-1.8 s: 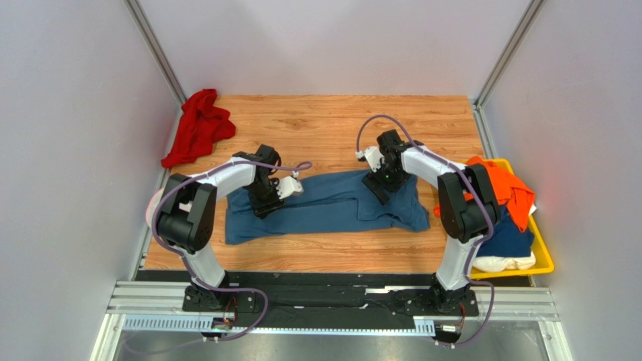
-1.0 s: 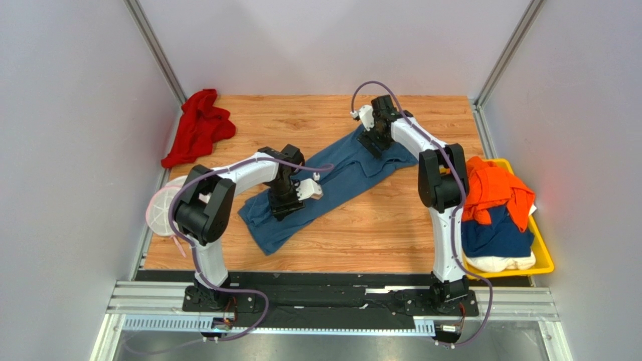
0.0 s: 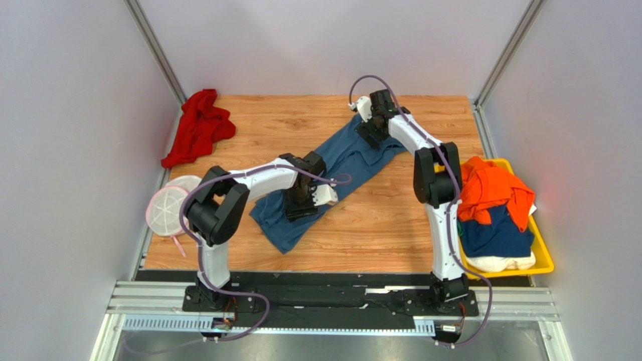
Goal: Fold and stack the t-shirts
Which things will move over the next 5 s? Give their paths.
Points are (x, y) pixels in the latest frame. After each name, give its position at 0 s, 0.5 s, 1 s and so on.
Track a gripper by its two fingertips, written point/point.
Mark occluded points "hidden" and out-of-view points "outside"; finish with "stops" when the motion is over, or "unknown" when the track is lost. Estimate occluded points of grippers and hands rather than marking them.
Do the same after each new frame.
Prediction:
blue t-shirt: (329, 182) (331, 186) (335, 190) (339, 186) (342, 177) (344, 169) stops
robot's left gripper: (290, 209)/(293, 222) (308, 219)/(310, 232) (319, 231)/(319, 244) (330, 228)/(330, 240) (338, 217)/(338, 230) (340, 203)/(341, 216) (339, 200)/(341, 213) (332, 197)/(333, 212) (313, 188)/(317, 204) (312, 183)/(315, 198) (307, 173)/(313, 186)
robot's right gripper: (375, 144)/(390, 129) (368, 143)/(383, 127) (358, 144)/(372, 127) (351, 137)/(364, 120) (354, 126)/(366, 108) (357, 121)/(370, 103) (358, 125)/(371, 107) (358, 123)/(373, 103) (370, 148)/(392, 129) (363, 209)/(380, 186) (355, 227)/(368, 201)

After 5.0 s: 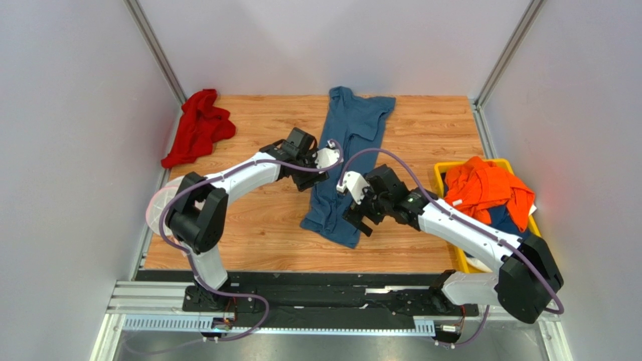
blue t-shirt: (345, 165) (345, 165) (345, 165) (344, 167) (344, 167) (344, 167) (344, 167) (344, 168) (342, 170) (338, 177) (338, 178)
robot's left gripper: (308, 173)/(313, 186) (315, 172)/(319, 185) (314, 175)/(319, 188) (309, 177)/(314, 190) (304, 176)/(308, 189) (304, 191)/(308, 204) (309, 203)/(312, 216) (305, 207)/(309, 220) (301, 211)/(305, 225) (295, 223)/(299, 237) (298, 220)/(301, 237)
robot's right gripper: (355, 227)/(368, 201) (345, 243)/(352, 214) (343, 243)/(347, 215) (338, 251)/(340, 224) (337, 265)/(336, 238) (340, 243)/(343, 215) (350, 233)/(357, 205) (351, 233)/(358, 205) (351, 232)/(358, 204) (351, 233)/(358, 204) (351, 241)/(356, 213)

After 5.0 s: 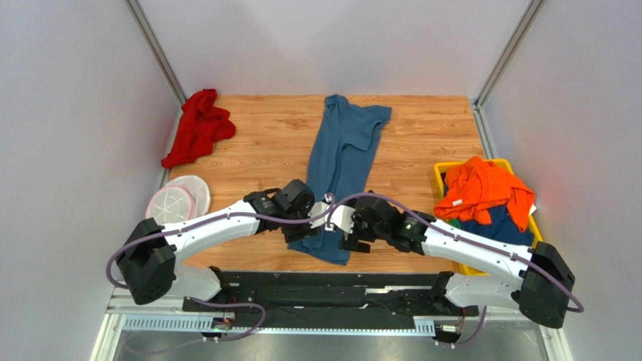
blue t-shirt: (338, 178) (338, 178) (338, 178) (338, 178) (338, 178) (337, 178) (338, 175) (342, 165) (343, 159) (344, 155) (346, 154)
robot's left gripper: (298, 220)/(301, 237) (292, 230)/(294, 245) (293, 232)/(295, 247) (292, 236)/(293, 251) (295, 240)/(296, 243) (292, 245)/(292, 245) (292, 235)/(292, 235) (296, 210)/(296, 210) (309, 178)/(309, 178) (311, 162)/(311, 162) (317, 157)/(317, 157)
robot's right gripper: (351, 241)/(356, 213) (347, 261)/(346, 234) (346, 263)/(344, 238) (345, 268)/(343, 243) (341, 259)/(339, 248) (336, 259)/(336, 259) (337, 245)/(337, 244) (349, 221)/(349, 221) (357, 192)/(357, 191) (360, 175)/(360, 175) (365, 171)/(365, 170)

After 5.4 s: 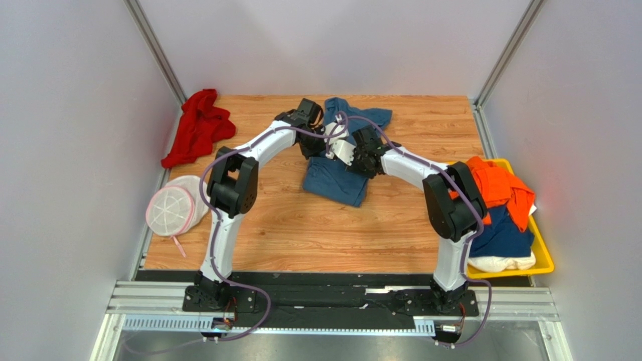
blue t-shirt: (347, 151) (347, 151) (347, 151) (347, 151) (347, 151) (347, 151) (347, 152) (346, 156) (344, 171) (345, 177) (346, 170)
robot's left gripper: (318, 156)/(318, 156) (316, 142)/(320, 152) (305, 130)/(312, 143) (297, 175)/(303, 190) (305, 176)/(312, 193) (305, 179)/(310, 193) (305, 181)/(308, 191) (306, 191)/(306, 191) (295, 213)/(295, 213) (294, 204)/(294, 204) (309, 177)/(309, 177)
robot's right gripper: (366, 171)/(367, 169) (366, 174)/(373, 159) (365, 168)/(377, 148) (357, 208)/(367, 184) (356, 212)/(365, 190) (355, 215)/(363, 193) (354, 207)/(358, 194) (353, 203)/(353, 202) (344, 226)/(344, 225) (343, 231)/(343, 231) (355, 196)/(355, 195)

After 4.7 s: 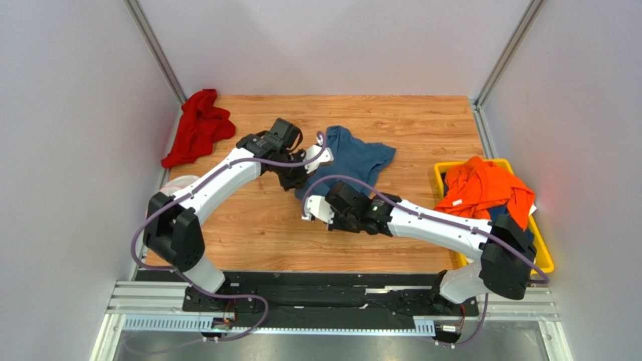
blue t-shirt: (346, 173) (346, 168) (348, 164) (348, 162) (349, 157) (352, 152) (351, 147) (350, 144) stops
robot's left gripper: (302, 187)/(302, 187) (316, 164)/(316, 164) (324, 142)/(324, 142) (325, 138)/(325, 138) (330, 127)/(330, 127) (330, 115)/(333, 125) (325, 92)/(334, 113) (328, 90)/(338, 110) (315, 96)/(328, 116) (288, 99)/(303, 118) (288, 108)/(302, 127)
robot's right gripper: (346, 219)/(346, 219) (366, 178)/(367, 177) (375, 159)/(375, 159) (376, 156)/(376, 156) (380, 151)/(380, 151) (393, 147)/(395, 143) (394, 136)/(400, 128) (390, 136)/(399, 126) (376, 139)/(388, 127) (374, 139)/(377, 136) (379, 136)/(380, 136)

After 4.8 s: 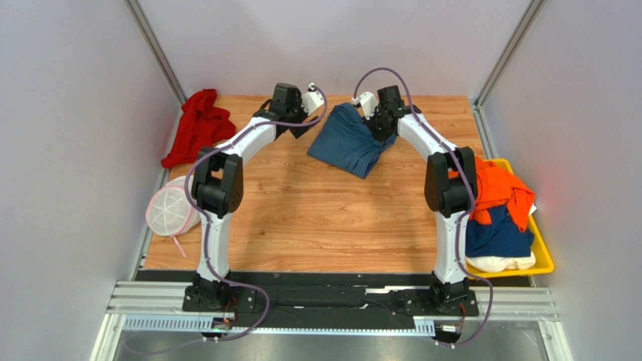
robot's left gripper: (288, 107)/(303, 126) (288, 107)/(303, 126) (292, 116)/(305, 135) (309, 110)/(321, 131) (323, 106)/(336, 125) (337, 106)/(351, 122) (340, 116)/(353, 131) (342, 131)/(354, 148) (338, 137)/(349, 156) (337, 141)/(347, 159) (338, 144)/(347, 163)
robot's right gripper: (377, 138)/(378, 137) (385, 130)/(386, 129) (384, 139)/(392, 131) (386, 132)/(398, 122) (387, 131)/(399, 121) (386, 145)/(398, 136) (380, 147)/(393, 139) (382, 145)/(396, 136) (381, 146)/(397, 143) (381, 148)/(394, 152) (379, 146)/(389, 152)

